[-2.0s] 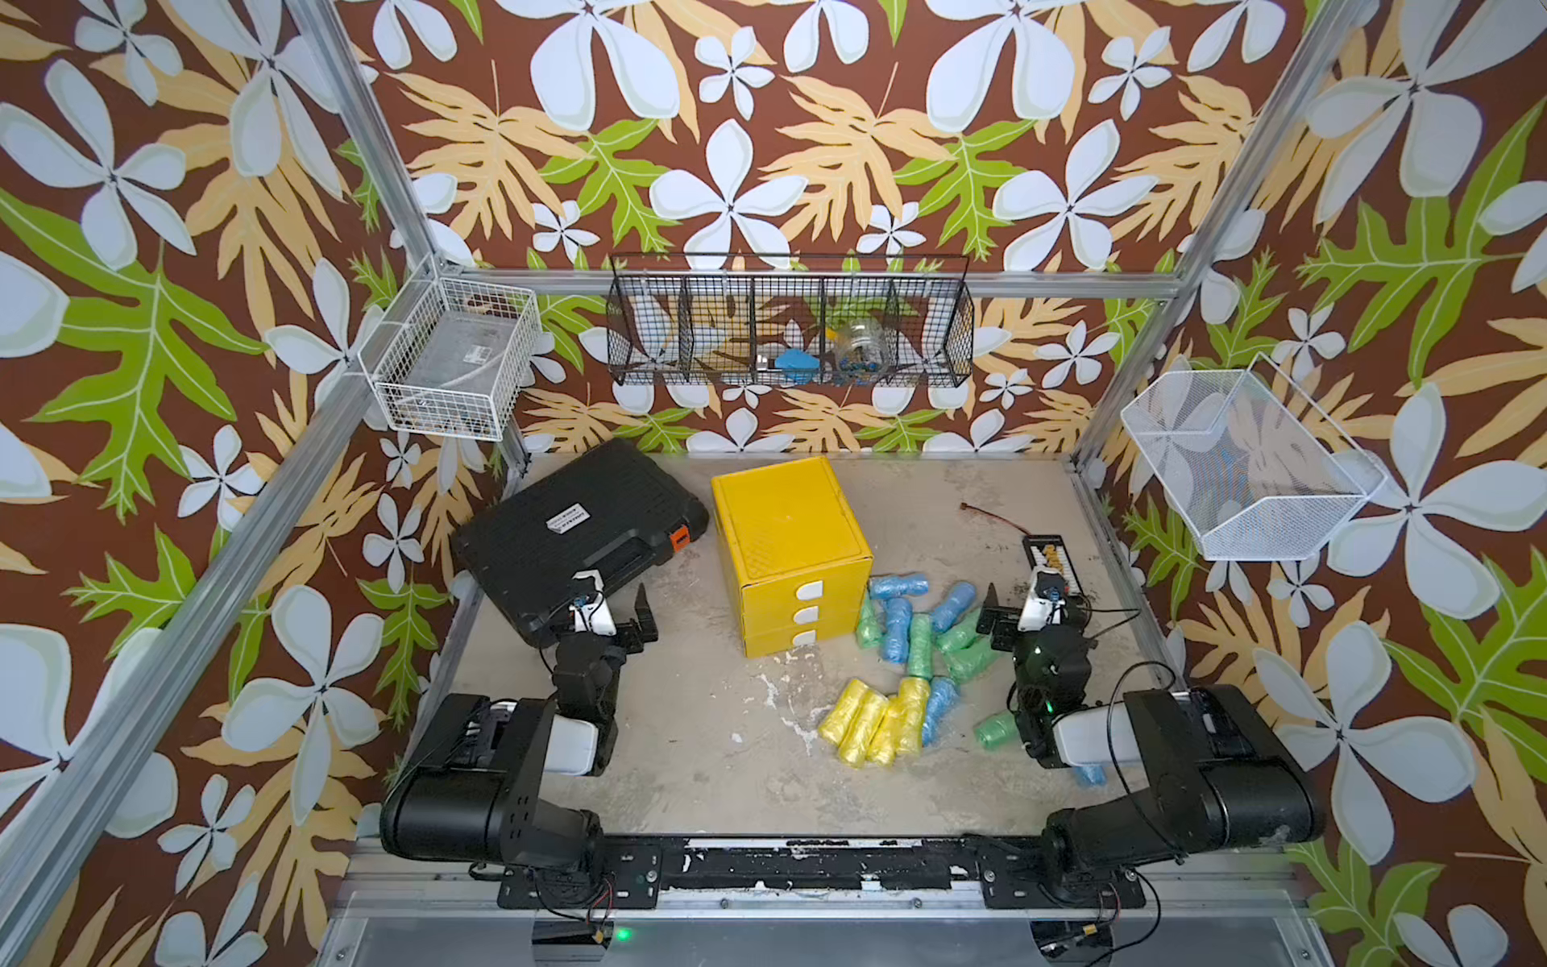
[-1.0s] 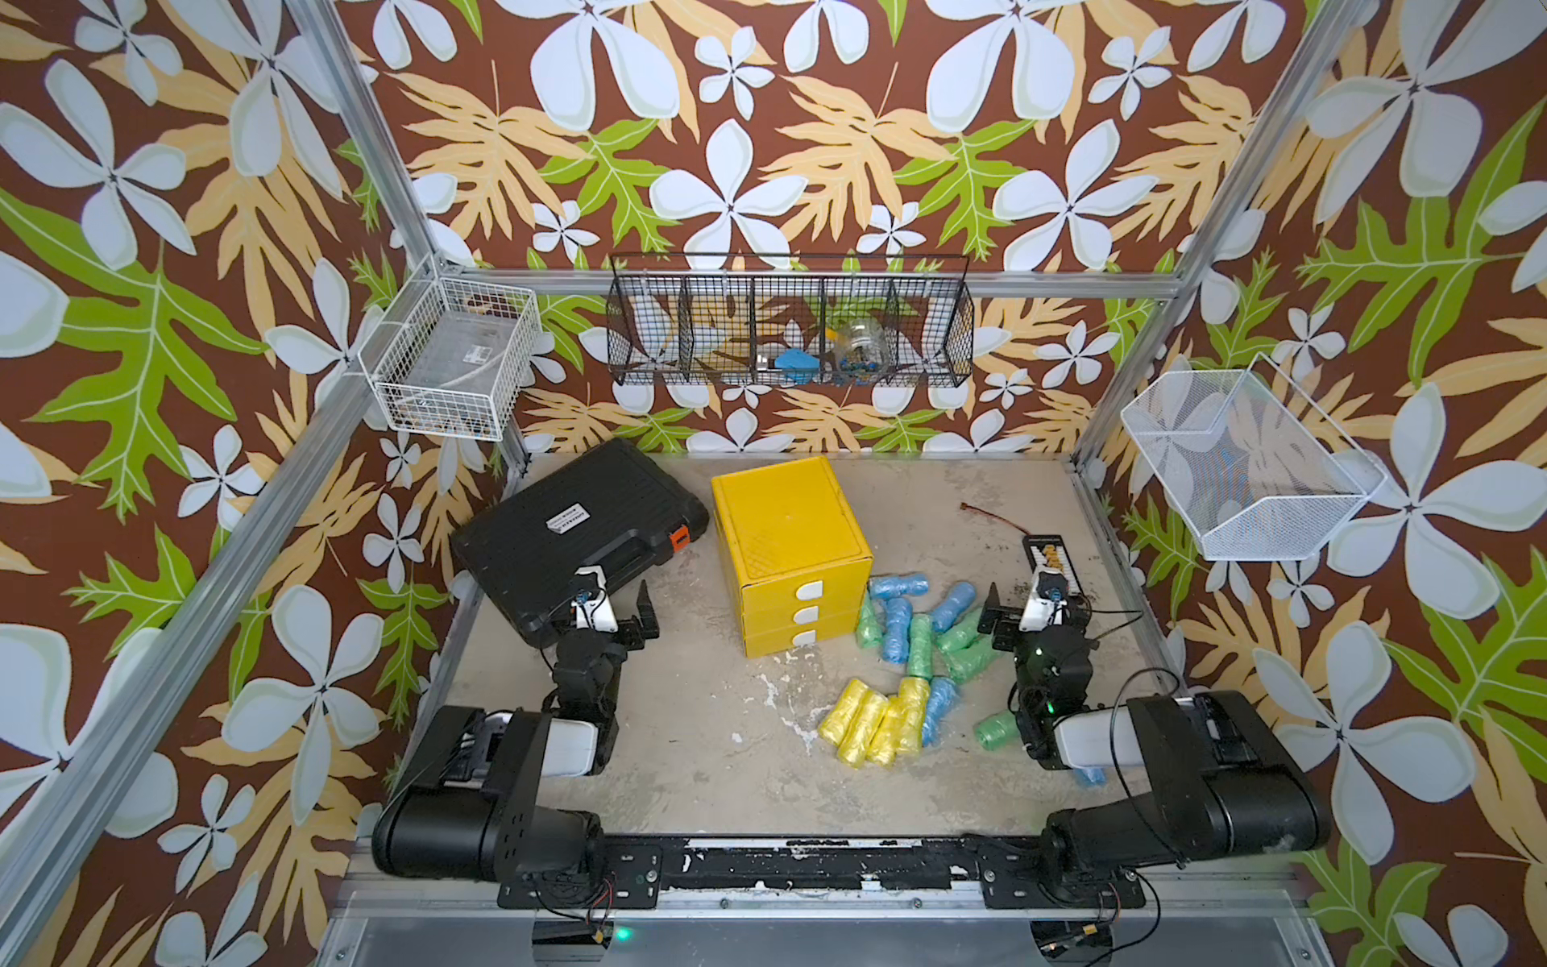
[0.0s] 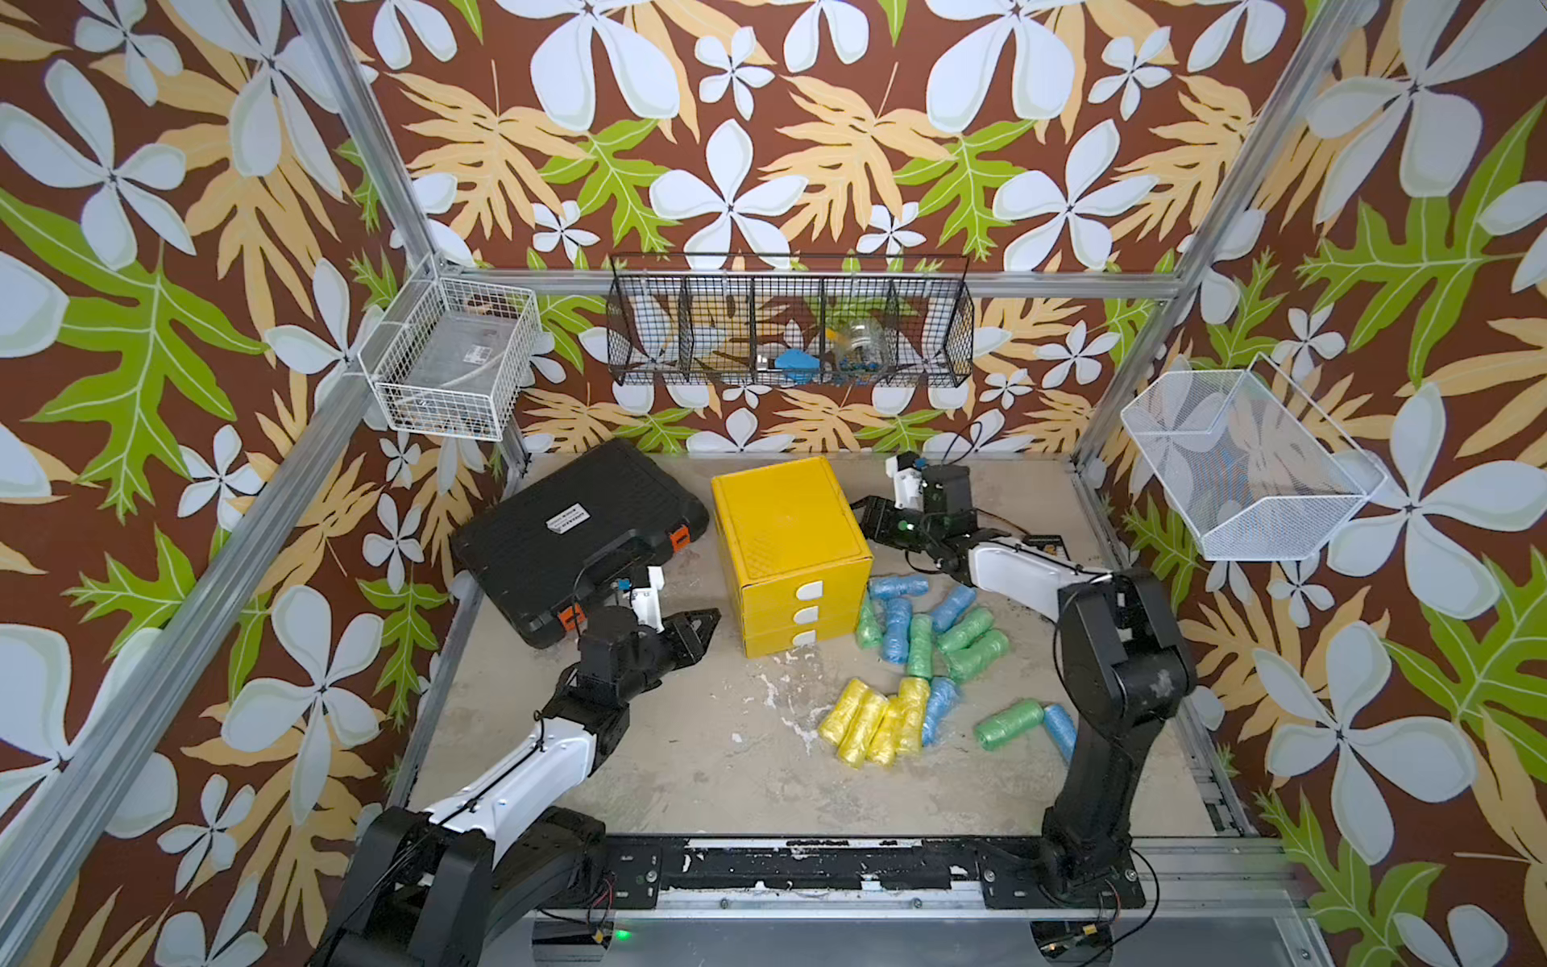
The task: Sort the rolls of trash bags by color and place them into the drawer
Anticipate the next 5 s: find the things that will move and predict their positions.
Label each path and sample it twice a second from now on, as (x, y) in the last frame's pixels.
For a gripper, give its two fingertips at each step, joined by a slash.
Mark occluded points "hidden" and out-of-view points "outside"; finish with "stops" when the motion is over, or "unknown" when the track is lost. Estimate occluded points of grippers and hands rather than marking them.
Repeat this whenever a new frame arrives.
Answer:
yellow drawer cabinet: (790, 556) (749, 563) (740, 575) stops
yellow drawer: (793, 539) (749, 549) (745, 558) (749, 558) (749, 558) (749, 558) (759, 564) stops
robot's left gripper: (708, 614)/(717, 612) (725, 628)/(733, 626) (698, 614)/(709, 612) (686, 546)/(703, 545) (703, 519)/(721, 519) (716, 529)/(733, 529) stops
robot's right gripper: (841, 511)/(862, 518) (768, 506)/(788, 509) (810, 494)/(838, 500) (851, 553)/(881, 556) (808, 584)/(832, 583) (797, 583)/(821, 583) (811, 586)/(832, 587) (856, 600)/(877, 602) (848, 598)/(877, 601) (823, 577)/(853, 582) (813, 576)/(845, 583)

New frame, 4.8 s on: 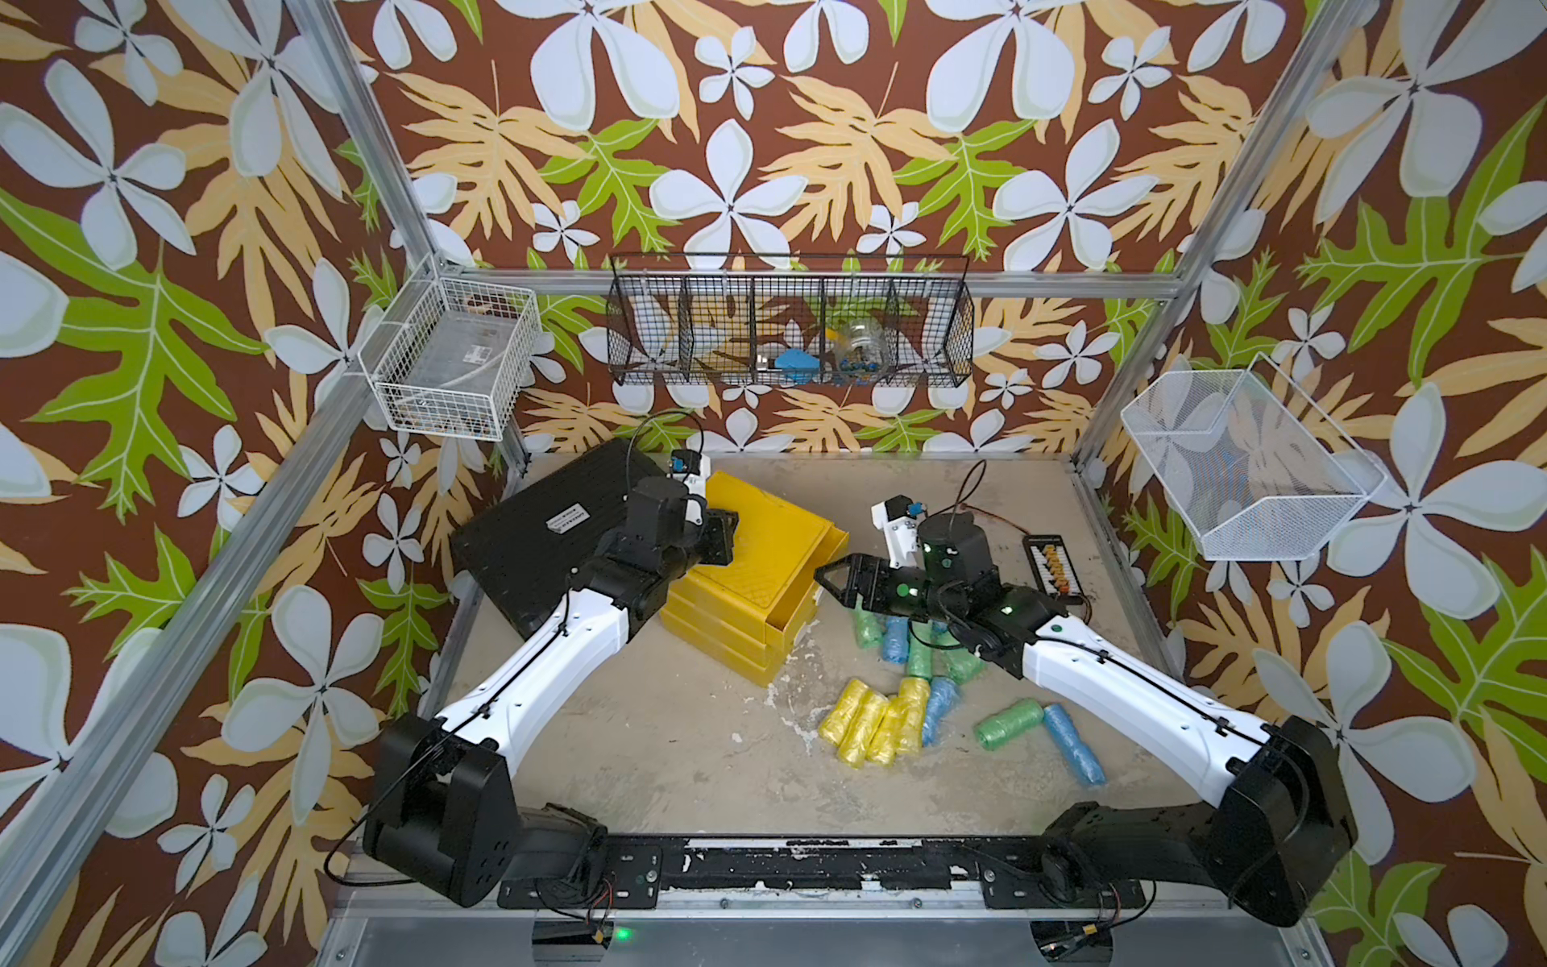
robot's right gripper: (816, 574)/(847, 580) (809, 574)/(841, 584) (820, 578)/(846, 587) (851, 600)/(877, 610) (848, 605)/(863, 617) (845, 593)/(851, 610) (838, 595)/(843, 613) (833, 590)/(836, 608) stops

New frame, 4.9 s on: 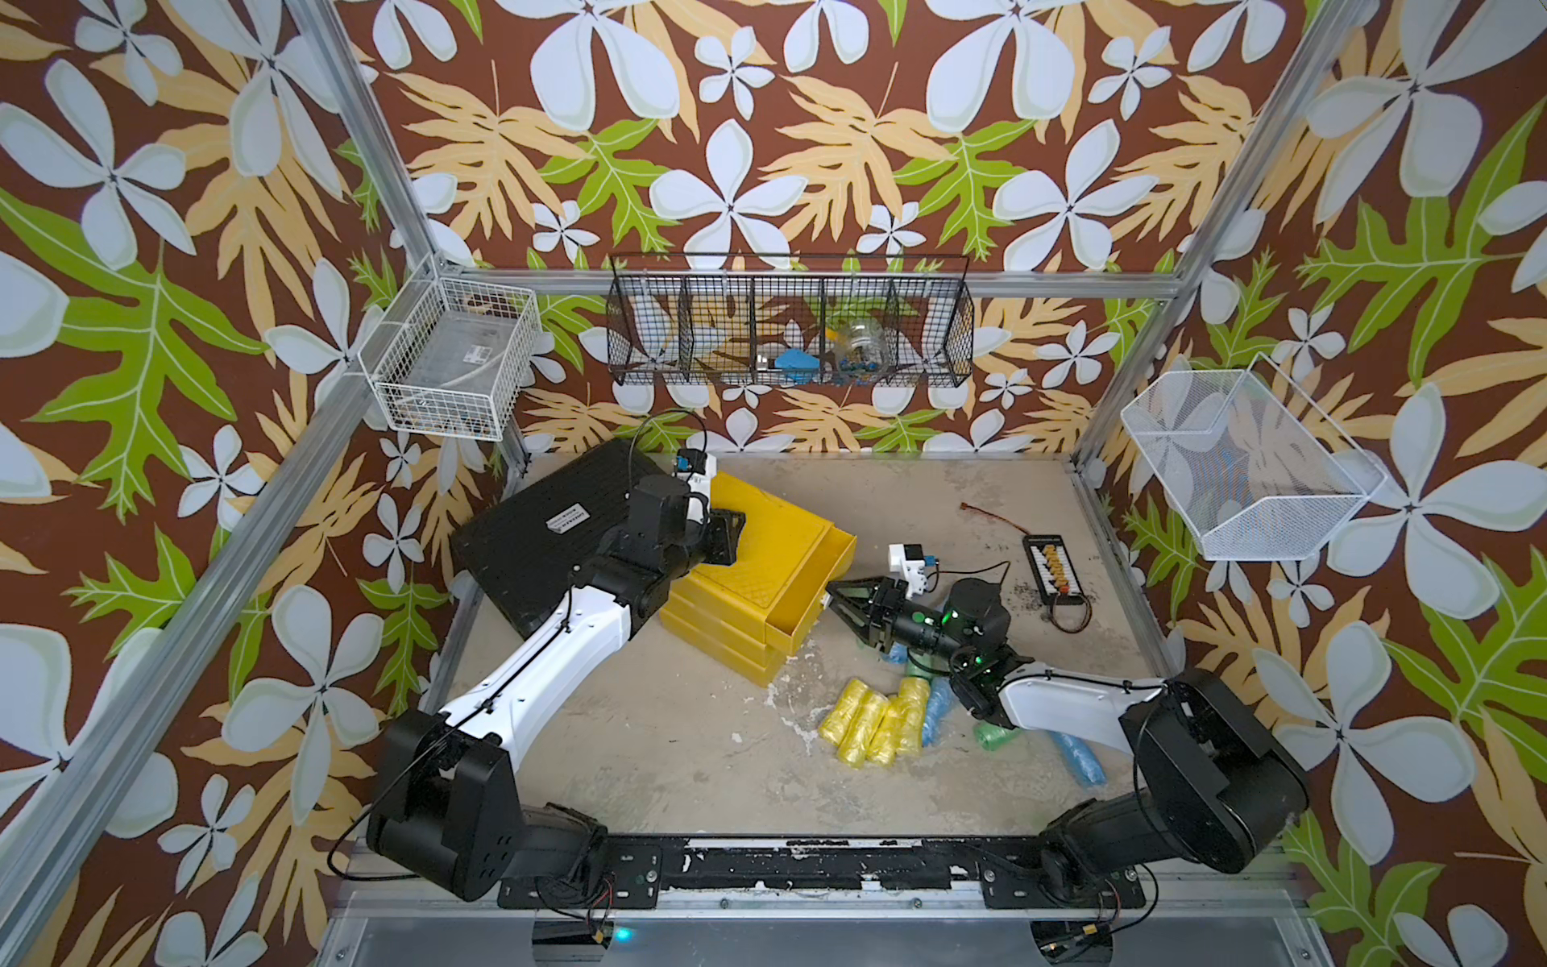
yellow drawer: (773, 571) (796, 581) (815, 590) stops
yellow trash bag roll: (909, 713) (909, 713) (909, 713) (909, 713) (909, 713) (909, 713) (909, 713) (918, 674) (932, 591) (877, 572) (827, 584)
robot's left gripper: (729, 520)/(743, 521) (728, 520)/(743, 521) (728, 520)/(743, 521) (728, 520)/(743, 521) (725, 524)/(741, 524) (710, 533)/(729, 535) (704, 549)/(723, 551) (712, 548)/(731, 550) (733, 548)/(749, 548) (721, 551)/(736, 551) (714, 550)/(729, 549)
robot's right gripper: (827, 587)/(828, 601) (841, 597)/(841, 607) (873, 613)/(873, 624) (883, 603)/(887, 619) (907, 616)/(931, 631) (910, 684)/(936, 696) (902, 695)/(922, 704) (910, 664)/(917, 667) (939, 571)/(947, 572) (846, 537)/(853, 533) (816, 579)/(823, 572)

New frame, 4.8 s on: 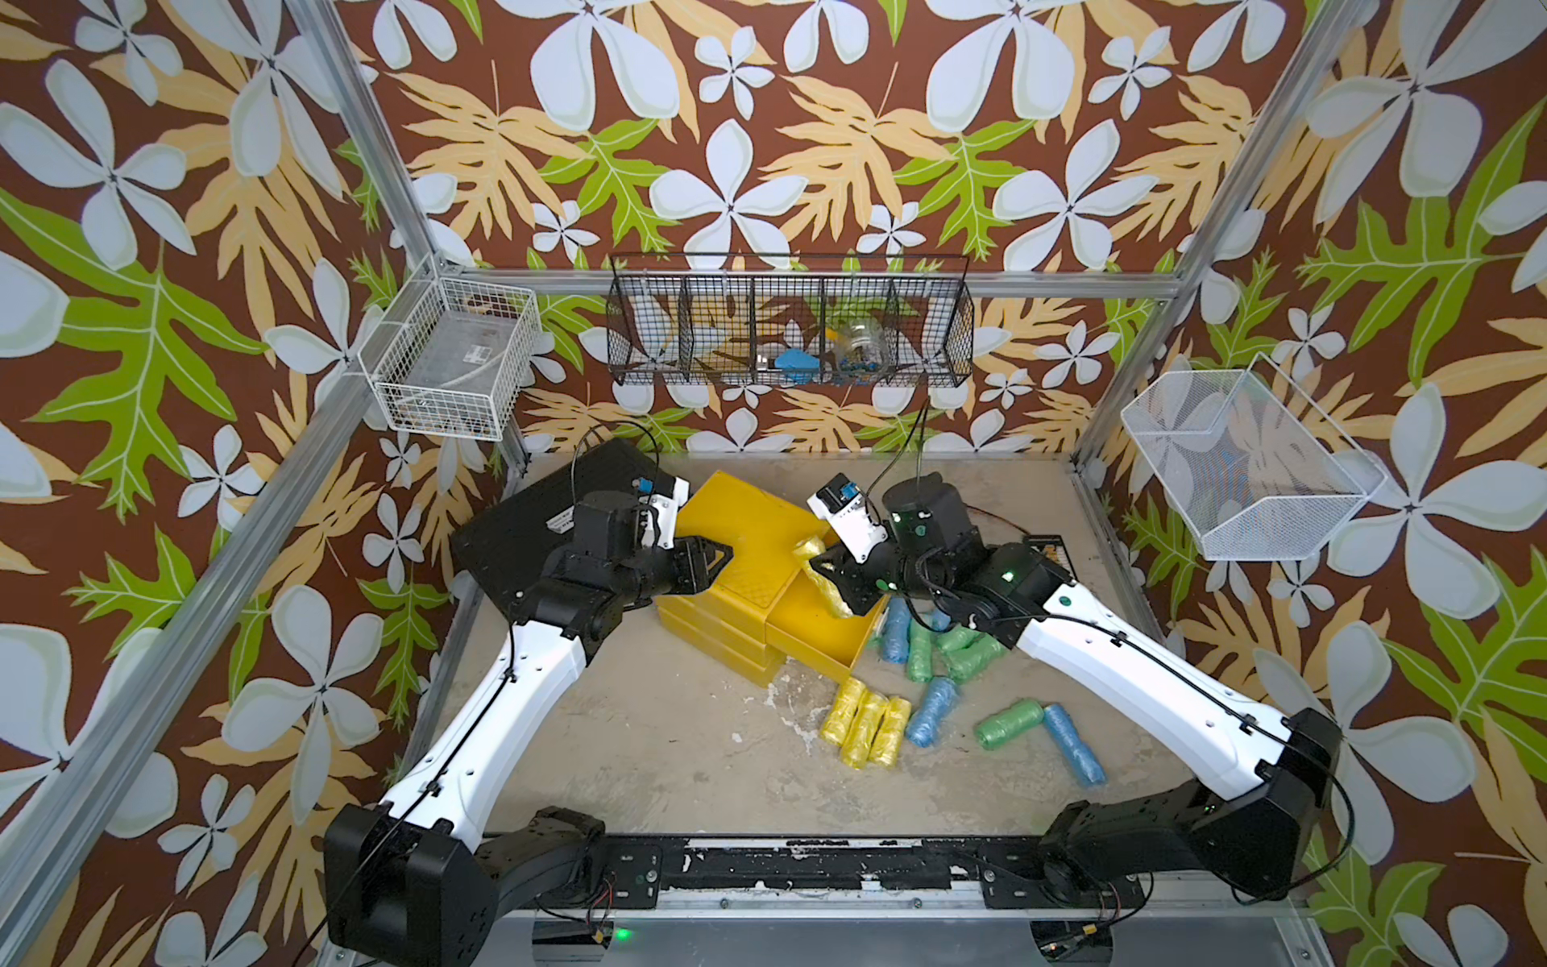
yellow trash bag roll: (829, 578) (823, 592) (817, 607) stops
robot's right gripper: (812, 562)/(819, 556) (814, 599)/(820, 592) (816, 588)/(840, 563) (824, 578)/(849, 560) (826, 589)/(848, 577) (844, 599)/(865, 586) (855, 594)/(877, 581) (896, 574)/(931, 569) (898, 613)/(916, 629) (900, 602)/(909, 622) (888, 594)/(901, 621)

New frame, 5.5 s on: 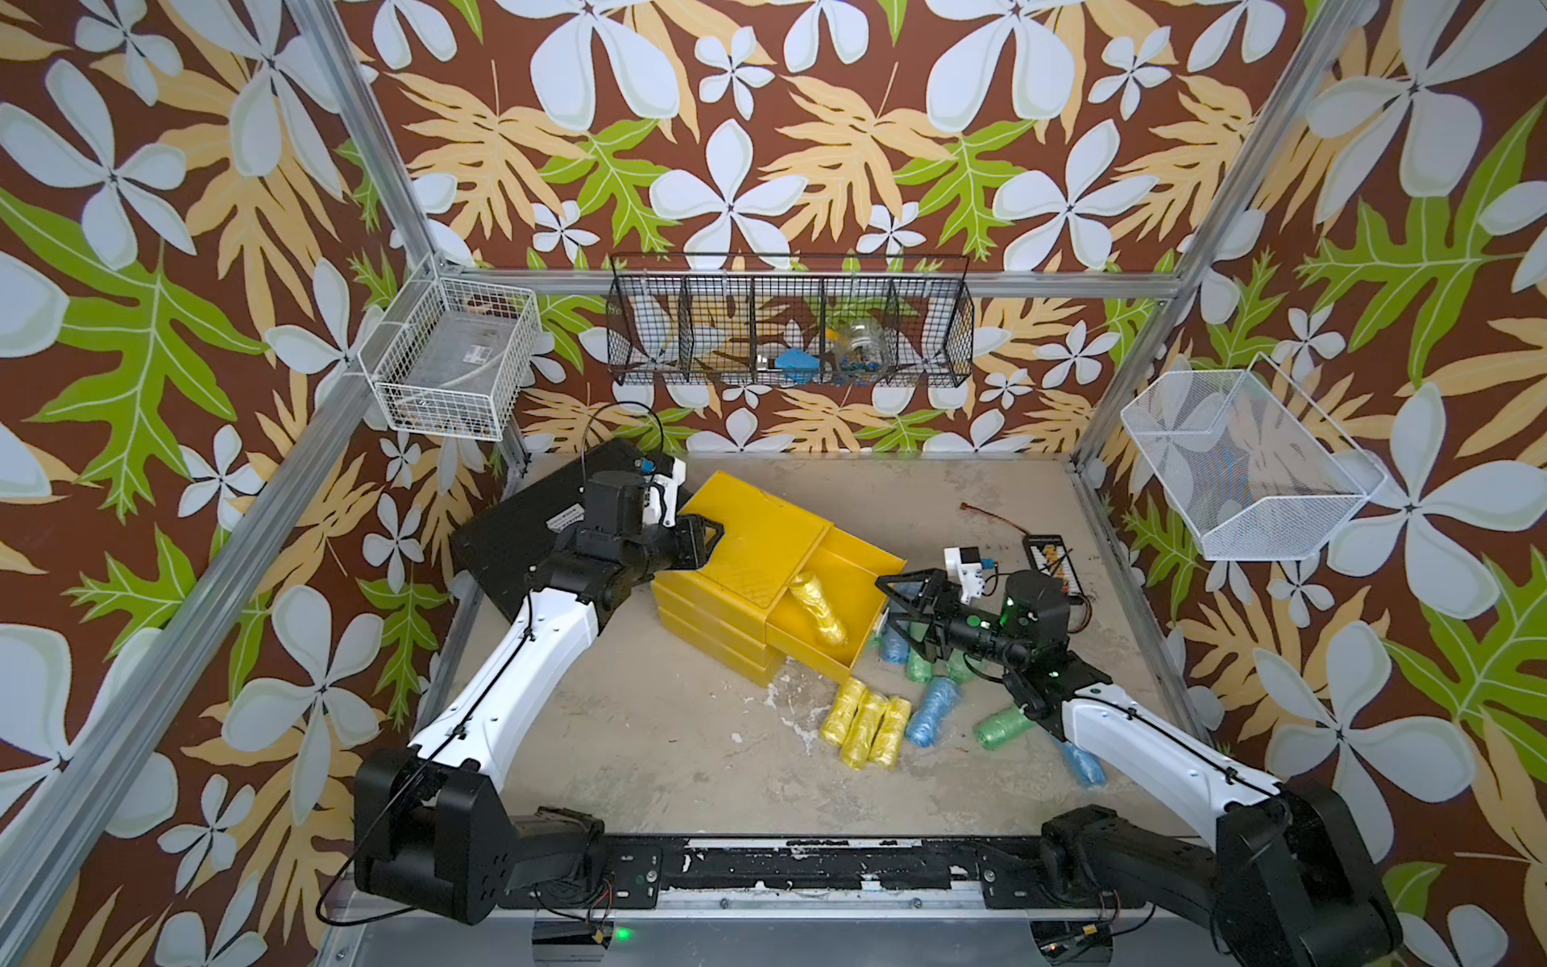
yellow trash bag roll: (817, 607) (817, 607) (817, 619) (834, 626) (842, 624) stops
yellow trash bag roll: (890, 730) (890, 730) (890, 730) (890, 730) (890, 730) (890, 730) (890, 730) (890, 730) (890, 730) (887, 718) (950, 650)
robot's right gripper: (877, 582)/(886, 617) (877, 577)/(877, 611) (880, 589)/(879, 616) (895, 595)/(893, 622) (905, 572)/(912, 606) (918, 603)/(934, 632) (918, 670)/(931, 681) (894, 723)/(910, 734) (882, 733)/(901, 747) (888, 720)/(894, 724) (946, 655)/(951, 658)

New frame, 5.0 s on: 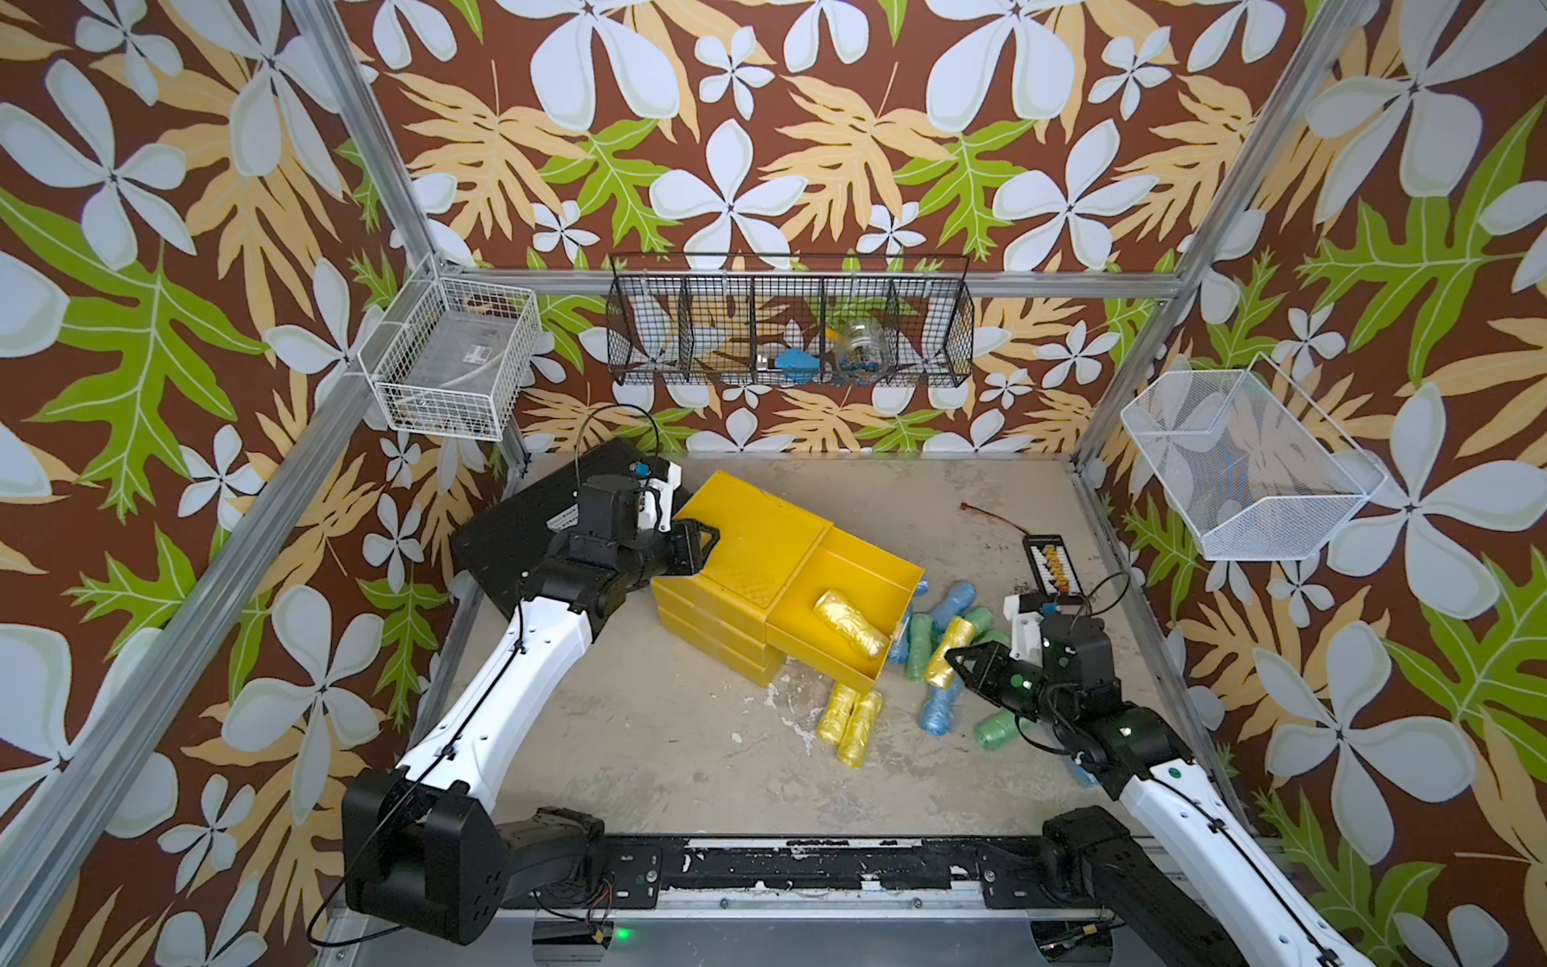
yellow trash bag roll: (950, 650) (931, 554) (852, 595) (842, 616) (822, 626) (803, 636) stops
yellow trash bag roll: (858, 728) (858, 728) (858, 728) (858, 728) (858, 728) (858, 728) (858, 728) (858, 728) (881, 708) (910, 682) (933, 662)
robot's right gripper: (946, 655)/(951, 658) (929, 558)/(934, 558) (845, 600)/(851, 597) (836, 620)/(857, 606) (883, 595)/(915, 583) (903, 680)/(932, 686) (868, 714)/(893, 725) (859, 715)/(878, 724) (865, 716)/(867, 717) (904, 674)/(905, 675) (955, 598)/(956, 598)

